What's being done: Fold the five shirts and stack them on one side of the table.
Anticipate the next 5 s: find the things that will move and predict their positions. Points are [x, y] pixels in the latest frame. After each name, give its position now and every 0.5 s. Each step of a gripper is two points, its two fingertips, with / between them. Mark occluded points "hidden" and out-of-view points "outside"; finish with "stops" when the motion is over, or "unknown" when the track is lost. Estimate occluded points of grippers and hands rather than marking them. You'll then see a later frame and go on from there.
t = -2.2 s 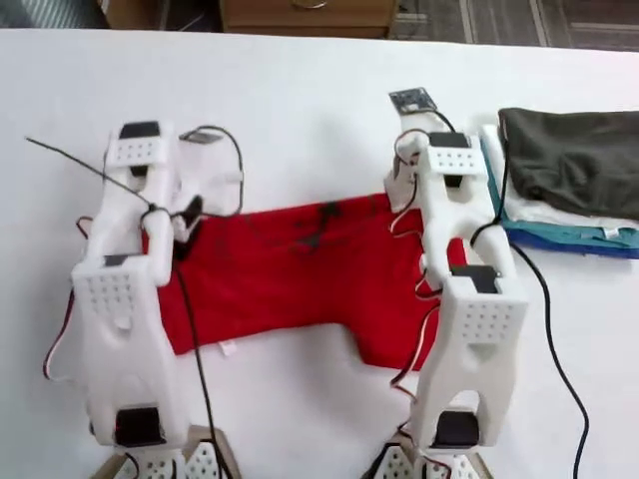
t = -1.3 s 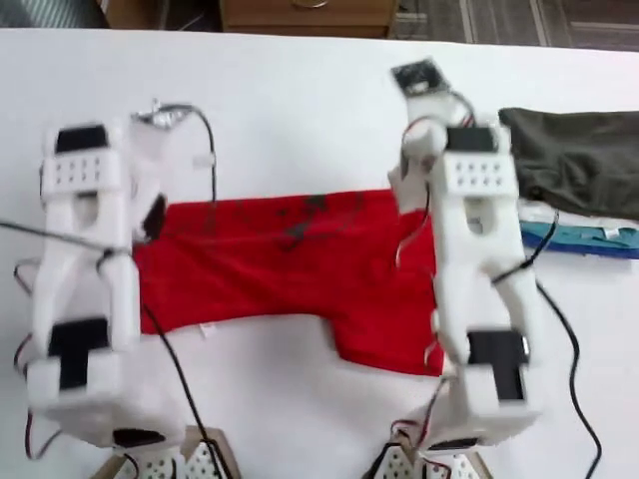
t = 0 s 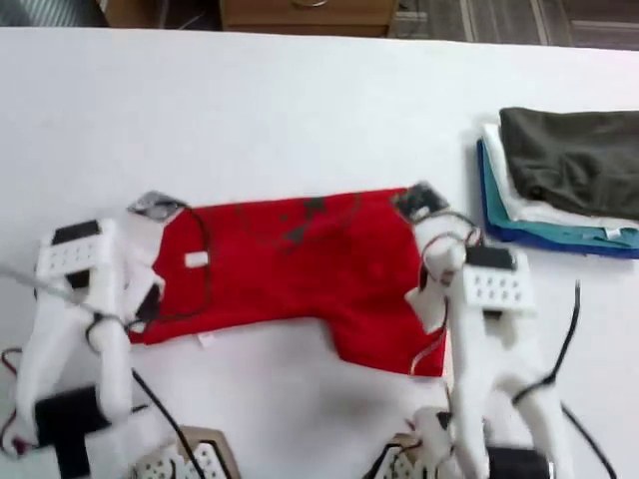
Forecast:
red shirt: [302, 269] [302, 269] [302, 269] [302, 269] [299, 269] [295, 265] [289, 260] [283, 256] stops
left gripper: [139, 330]/[124, 323] [156, 289]/[140, 286] [168, 282]/[156, 280] [168, 282]/[156, 280] [168, 282]/[156, 280] [168, 282]/[156, 280] [168, 282]/[156, 280] [168, 282]/[156, 280] [168, 282]/[156, 280] [167, 285]/[155, 283] [166, 296]/[152, 293]
right gripper: [420, 324]/[435, 328] [380, 374]/[396, 387] [369, 372]/[379, 395] [380, 372]/[387, 384] [378, 350]/[385, 357] [375, 304]/[382, 309] [373, 242]/[380, 247] [365, 197]/[373, 202] [331, 217]/[344, 222] [314, 233]/[330, 238] [364, 232]/[379, 237]

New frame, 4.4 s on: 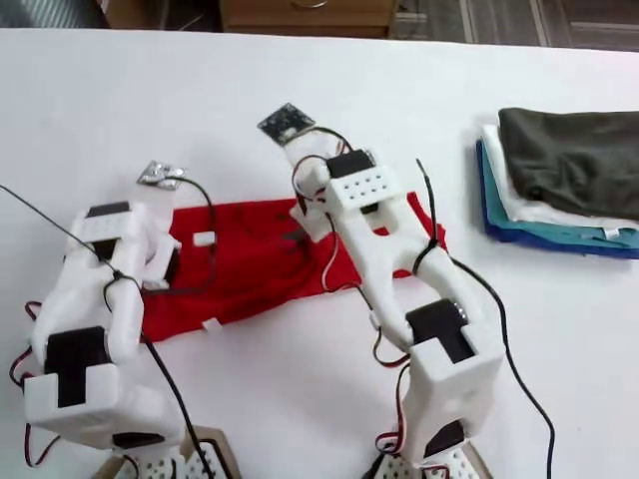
red shirt: [281, 257] [281, 257] [281, 257] [281, 257] [281, 257] [281, 257] [281, 257] [282, 257] [264, 258] [234, 258] [253, 255]
left gripper: [168, 282]/[156, 280] [166, 293]/[153, 291] [164, 305]/[150, 302] [161, 310]/[144, 307] [151, 292]/[128, 292] [142, 274]/[111, 277] [144, 270]/[114, 269] [154, 280]/[128, 277] [137, 277]/[117, 275] [102, 264]/[90, 265] [183, 241]/[175, 240]
right gripper: [305, 234]/[321, 238] [354, 232]/[369, 237] [403, 231]/[418, 236] [443, 237]/[458, 241] [449, 267]/[463, 272] [454, 297]/[467, 303] [456, 309]/[469, 315] [455, 308]/[468, 314] [456, 308]/[469, 314] [458, 309]/[471, 315] [463, 310]/[476, 316]

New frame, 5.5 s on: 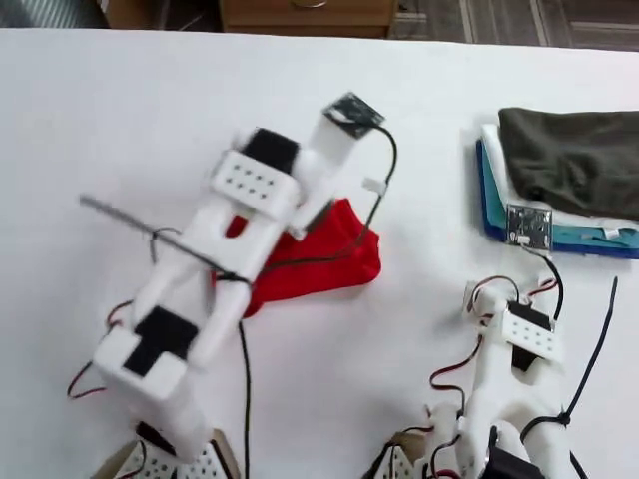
left gripper: [306, 234]/[298, 231] [345, 233]/[337, 230] [360, 221]/[337, 216] [187, 201]/[166, 201] [95, 305]/[78, 310] [88, 337]/[73, 342] [89, 336]/[74, 341] [90, 335]/[75, 340] [90, 335]/[75, 340] [90, 335]/[75, 340] [99, 321]/[83, 326]
right gripper: [466, 310]/[479, 316] [466, 310]/[479, 316] [466, 310]/[479, 316] [437, 266]/[452, 271] [297, 245]/[312, 246] [250, 239]/[265, 243] [276, 223]/[292, 228] [267, 234]/[281, 238] [284, 253]/[293, 253] [321, 270]/[330, 268] [337, 265]/[348, 264]

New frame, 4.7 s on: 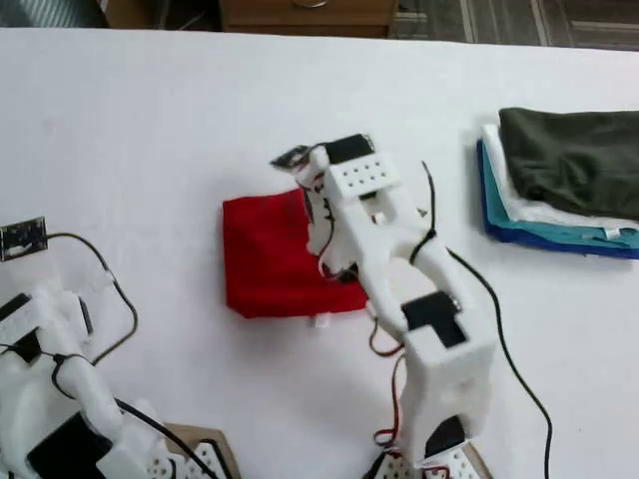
left gripper: [90, 335]/[75, 340] [104, 312]/[89, 316] [119, 289]/[103, 293] [166, 245]/[149, 246] [233, 216]/[219, 216] [240, 219]/[229, 218] [227, 215]/[217, 213] [228, 227]/[218, 228] [235, 255]/[226, 260] [243, 283]/[234, 291] [248, 303]/[239, 310]
right gripper: [336, 276]/[345, 274] [338, 257]/[349, 257] [340, 237]/[353, 239] [363, 239]/[377, 242] [376, 274]/[388, 274] [364, 301]/[375, 299] [366, 292]/[377, 290] [362, 264]/[373, 262] [349, 236]/[361, 234] [336, 208]/[348, 207] [336, 208]/[348, 207]

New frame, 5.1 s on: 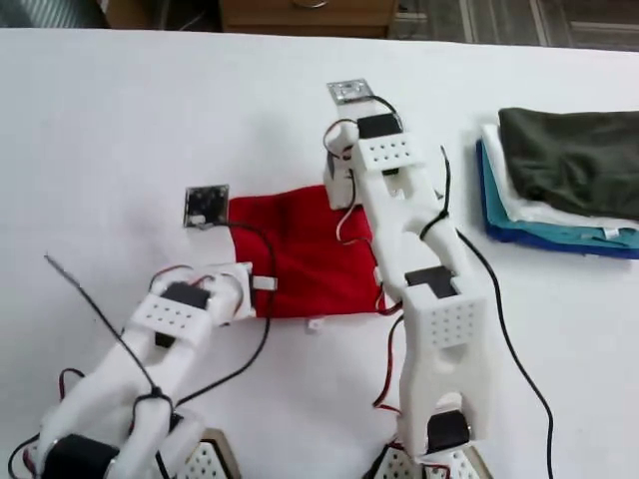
left gripper: [249, 306]/[241, 314] [249, 304]/[241, 312] [250, 286]/[241, 295] [253, 224]/[242, 233] [257, 214]/[248, 221] [253, 209]/[243, 216] [211, 207]/[199, 216] [201, 207]/[188, 218] stops
right gripper: [335, 208]/[347, 207] [344, 190]/[356, 189] [348, 184]/[361, 184] [341, 237]/[354, 235] [359, 303]/[371, 301] [364, 259]/[377, 257] [339, 249]/[354, 247] [328, 245]/[346, 248] [325, 245]/[343, 251] [334, 246]/[344, 247] [343, 236]/[352, 236]

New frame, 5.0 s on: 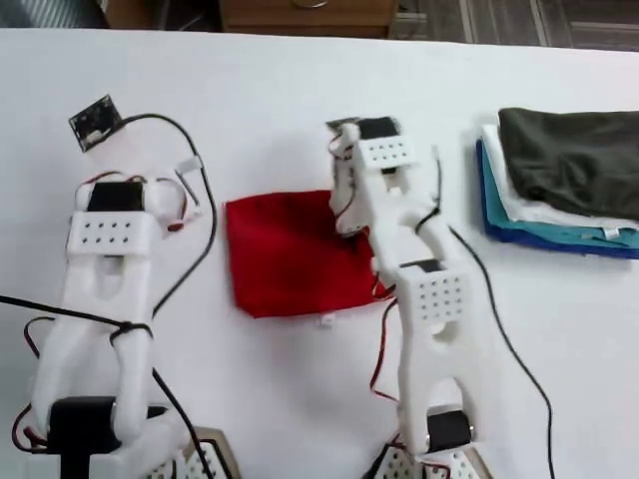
red shirt: [310, 250] [398, 194] [486, 139] [552, 109] [564, 106] [564, 109] [555, 105] [557, 119] [564, 136] [570, 146] [576, 151]
right gripper: [343, 236]/[352, 236] [419, 183]/[428, 184] [496, 152]/[505, 154] [565, 138]/[574, 142] [576, 135]/[585, 139] [574, 133]/[583, 137] [573, 133]/[582, 137] [580, 139]/[589, 143] [592, 148]/[601, 152] [606, 159]/[615, 163] [617, 163]/[630, 169]

